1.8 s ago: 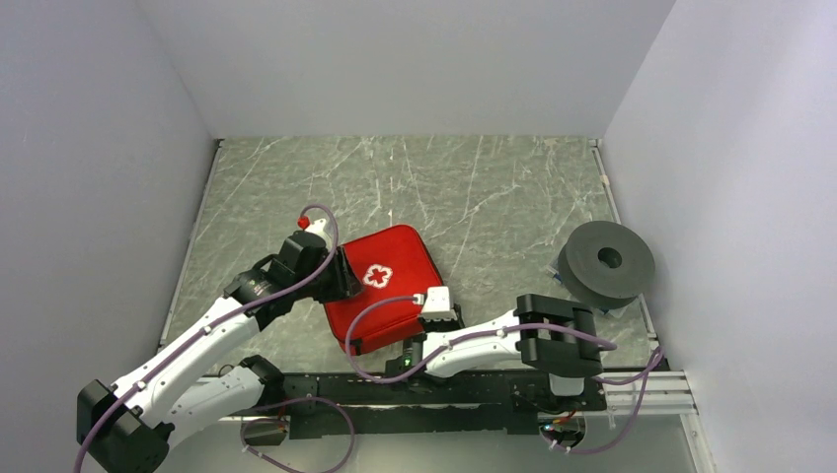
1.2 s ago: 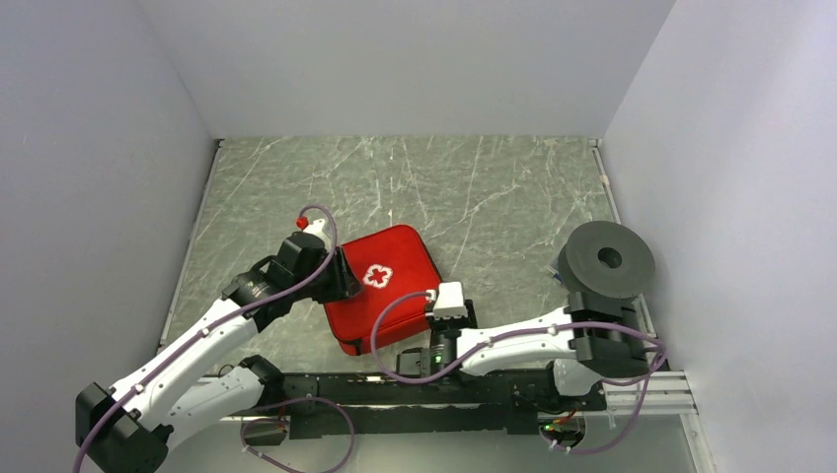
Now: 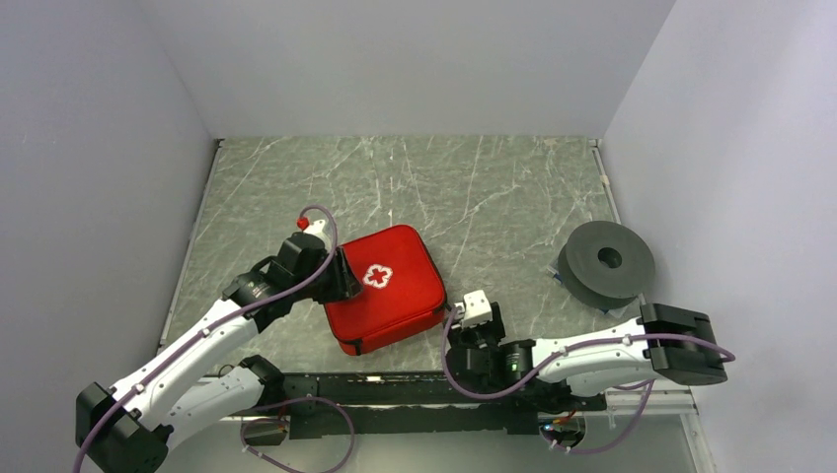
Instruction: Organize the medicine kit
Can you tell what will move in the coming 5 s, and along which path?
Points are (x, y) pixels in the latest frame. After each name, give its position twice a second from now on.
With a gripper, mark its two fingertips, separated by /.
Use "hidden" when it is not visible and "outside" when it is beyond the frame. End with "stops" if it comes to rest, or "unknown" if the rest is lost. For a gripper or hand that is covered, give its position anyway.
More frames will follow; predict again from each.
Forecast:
robot's right gripper: (454, 316)/(481, 308) (451, 315)/(477, 306) (449, 311)/(473, 304) (447, 302)/(466, 297) (447, 300)/(447, 300) (446, 307)/(446, 307) (439, 320)/(454, 312) (449, 309)/(465, 299) (439, 314)/(453, 299) (436, 306)/(437, 306) (428, 325)/(428, 324)

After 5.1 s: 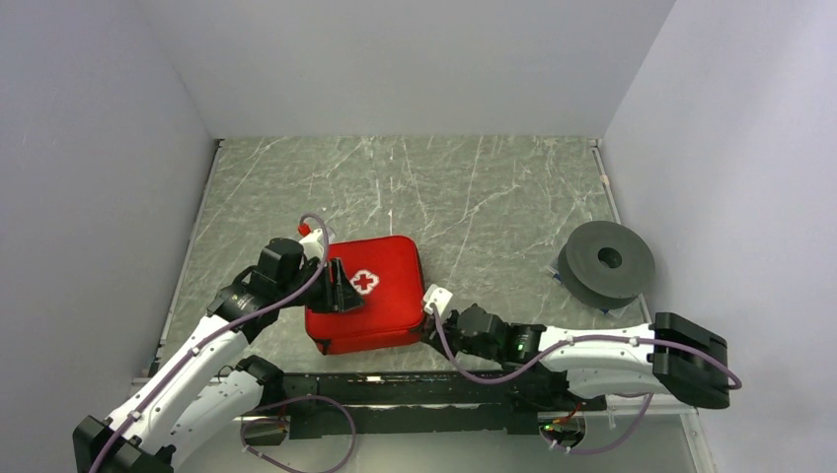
robot's left gripper: (352, 300)/(364, 301) (359, 312)/(370, 312) (377, 333)/(388, 334) (373, 341)/(384, 338) (376, 339)/(387, 336) (373, 334)/(383, 332) (358, 327)/(368, 324) (351, 325)/(361, 321) (349, 324)/(359, 320) (343, 325)/(353, 321) (350, 312)/(362, 308)
robot's right gripper: (420, 335)/(421, 334) (408, 348)/(408, 348) (404, 348)/(405, 347) (400, 348)/(400, 347) (411, 343)/(411, 342) (416, 333)/(417, 332) (409, 332)/(409, 331) (411, 326)/(411, 326) (413, 315)/(413, 315) (425, 294)/(425, 294) (418, 318)/(418, 318)

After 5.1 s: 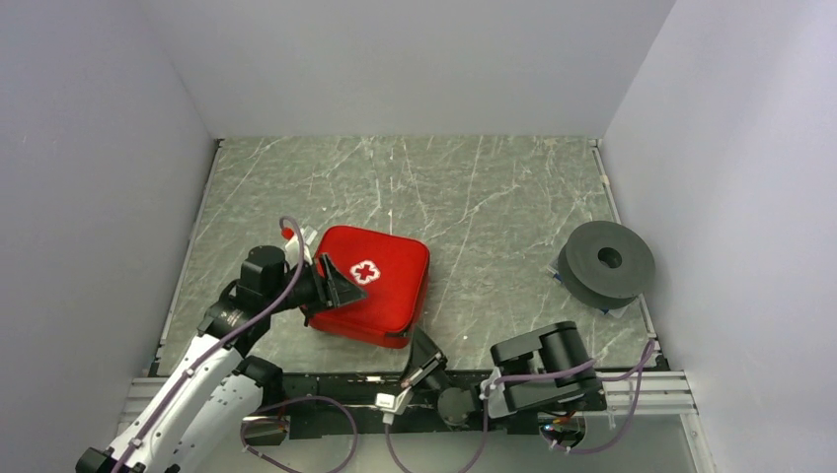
red first aid kit case: (368, 285) (367, 289) (366, 293) (366, 292) (366, 291) (366, 291) (374, 289) (385, 287) (399, 287) (410, 287) (413, 285)
robot's left gripper: (355, 296)/(366, 293) (364, 305)/(374, 300) (367, 306)/(375, 303) (367, 306)/(375, 303) (341, 310)/(354, 307) (329, 332)/(344, 325) (333, 331)/(348, 322) (333, 304)/(346, 293) (338, 256)/(351, 249) (374, 271)/(387, 267) (382, 293)/(393, 289)
robot's right gripper: (412, 327)/(411, 327) (388, 341)/(388, 341) (405, 338)/(405, 338) (409, 326)/(409, 326) (407, 331)/(407, 331) (407, 333)/(407, 333) (402, 344)/(402, 344) (396, 349)/(396, 349) (395, 346)/(395, 346) stops

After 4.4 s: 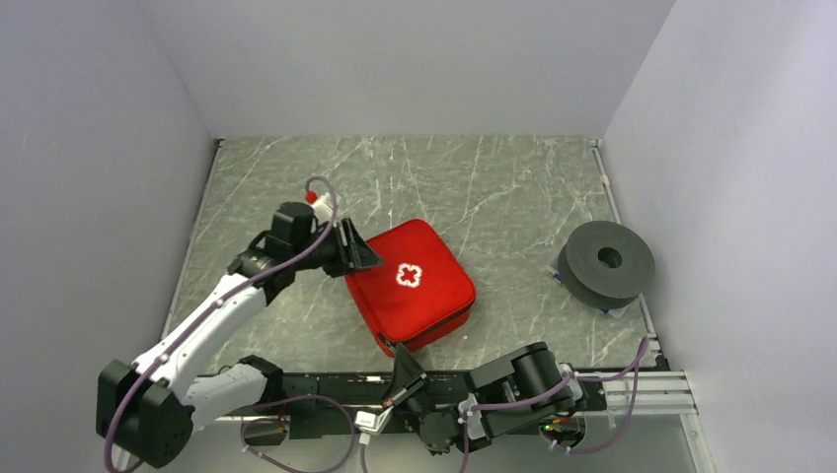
robot's left gripper: (369, 265)/(382, 261) (382, 293)/(393, 288) (385, 294)/(395, 290) (382, 294)/(390, 290) (377, 293)/(386, 290) (376, 294)/(384, 291) (375, 295)/(383, 292) (373, 297)/(382, 294) (368, 302)/(378, 299) (366, 304)/(376, 301) (368, 292)/(378, 290)
robot's right gripper: (396, 345)/(396, 345) (400, 344)/(400, 344) (421, 337)/(421, 337) (432, 334)/(432, 334) (423, 337)/(426, 331) (393, 344)/(405, 331) (390, 312)/(414, 298) (393, 263)/(423, 249) (353, 279)/(373, 255) (390, 275)/(421, 247) (419, 334)/(447, 326)

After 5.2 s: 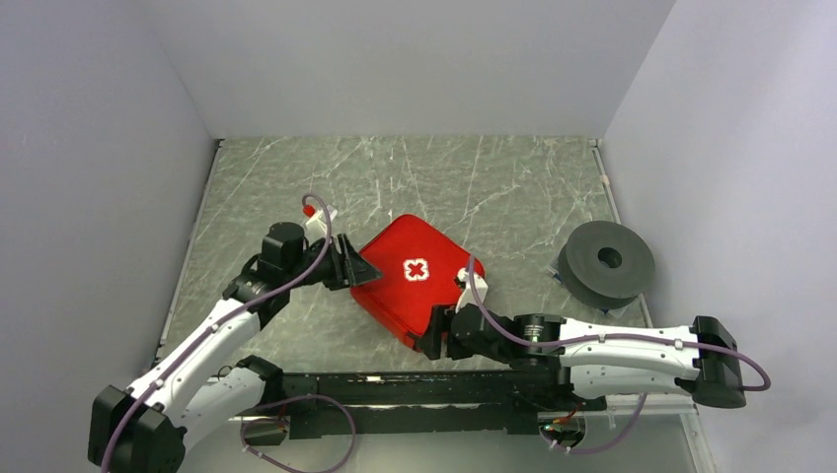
robot's right gripper: (419, 342)/(444, 339) (402, 360)/(421, 358) (396, 348)/(414, 348) (394, 350)/(412, 351) (405, 346)/(418, 348) (401, 342)/(409, 342) (405, 342)/(411, 343) (406, 343)/(414, 345) (410, 340)/(410, 340) (418, 345)/(418, 345) (438, 352)/(438, 352)

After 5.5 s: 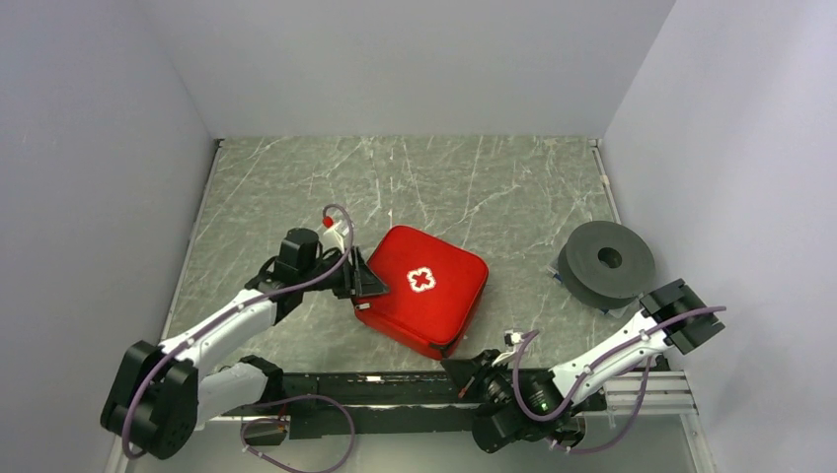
red first aid kit case: (422, 291) (421, 293) (421, 293) (421, 293) (410, 282) (383, 259) (365, 252) stops
robot's left gripper: (379, 290)/(388, 289) (366, 300)/(377, 303) (354, 300)/(371, 301) (327, 281)/(355, 276) (322, 293)/(351, 285) (312, 281)/(343, 271) (304, 264)/(333, 253) (317, 261)/(343, 250) (329, 262)/(354, 251) stops
robot's right gripper: (443, 358)/(443, 358) (430, 373)/(441, 372) (438, 383)/(463, 377) (458, 309)/(482, 317) (446, 300)/(466, 311) (416, 256)/(430, 257) (410, 235)/(426, 223) (436, 301)/(451, 276) (429, 293)/(442, 273) (414, 298)/(425, 280) (411, 285)/(414, 281)

